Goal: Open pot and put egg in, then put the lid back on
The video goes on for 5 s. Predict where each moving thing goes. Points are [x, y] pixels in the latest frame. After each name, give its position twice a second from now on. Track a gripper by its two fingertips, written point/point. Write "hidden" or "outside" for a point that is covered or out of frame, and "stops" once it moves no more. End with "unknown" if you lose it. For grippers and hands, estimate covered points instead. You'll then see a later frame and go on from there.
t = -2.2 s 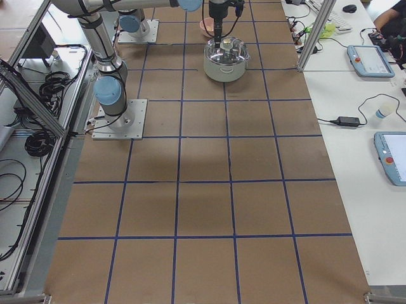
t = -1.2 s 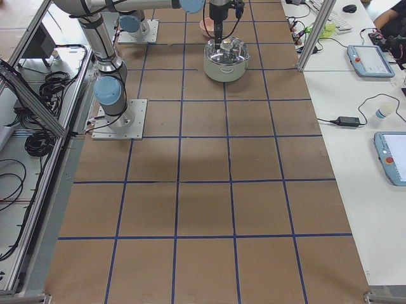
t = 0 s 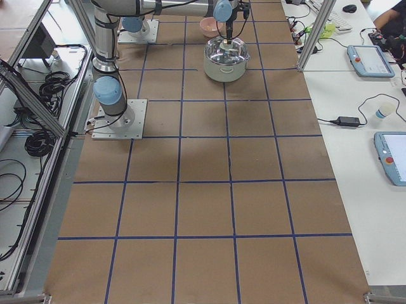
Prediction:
glass pot lid: [226, 50] [226, 50] [226, 50] [226, 49] [226, 45] [226, 42] [225, 44] [223, 48] [221, 52] stops
robot's left gripper: [214, 10]/[208, 16] [214, 14]/[206, 19] [220, 13]/[212, 19] [226, 8]/[219, 15] [223, 14]/[216, 21] [219, 18]/[211, 24] [213, 22]/[204, 26] [213, 24]/[203, 28] [214, 25]/[204, 29] [215, 28]/[204, 30] [217, 29]/[205, 31]
robot's right gripper: [229, 33]/[229, 44] [226, 38]/[226, 49] [227, 40]/[227, 50] [227, 42]/[227, 49] [227, 43]/[227, 48] [228, 36]/[228, 42] [228, 32]/[229, 39] [222, 40]/[224, 47] [219, 42]/[221, 50] stops

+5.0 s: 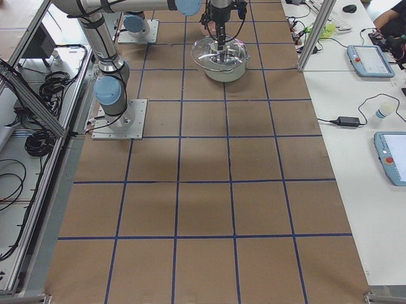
robot's left gripper: [217, 29]/[205, 31] [217, 30]/[205, 32] [217, 29]/[205, 31] [215, 30]/[206, 32] [214, 31]/[207, 32] [213, 31]/[207, 33] [214, 31]/[208, 32] [215, 25]/[209, 27] [220, 19]/[216, 22] [228, 20]/[225, 24] [232, 30]/[230, 34]

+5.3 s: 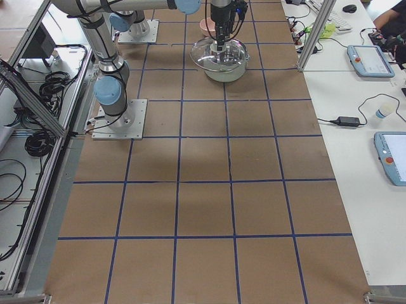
glass pot lid: [219, 54] [219, 54] [220, 53] [222, 50] [224, 46] [227, 40] [227, 43] [227, 45] [226, 48] stops
robot's left gripper: [230, 36]/[228, 41] [227, 39]/[225, 44] [231, 31]/[228, 38] [228, 4]/[227, 11] outside outside outside stops
robot's right gripper: [219, 43]/[220, 50] [219, 43]/[220, 50] [219, 43]/[220, 50] [222, 41]/[223, 48] [229, 34]/[230, 40] [229, 32]/[228, 38] [231, 34]/[229, 40] [231, 38]/[229, 43] [229, 40]/[228, 45] stops

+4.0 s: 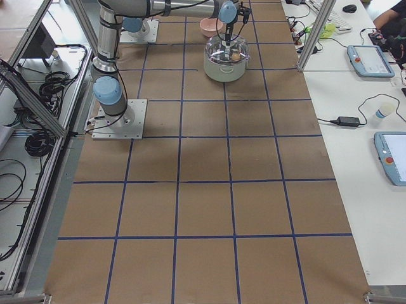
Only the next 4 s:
robot's right gripper: [229, 40]/[228, 45] [229, 41]/[228, 46] [228, 41]/[227, 47] [227, 42]/[226, 48] [227, 42]/[226, 48] [227, 40]/[226, 47] [227, 28]/[226, 39] [221, 33]/[221, 45] [219, 33]/[220, 46]

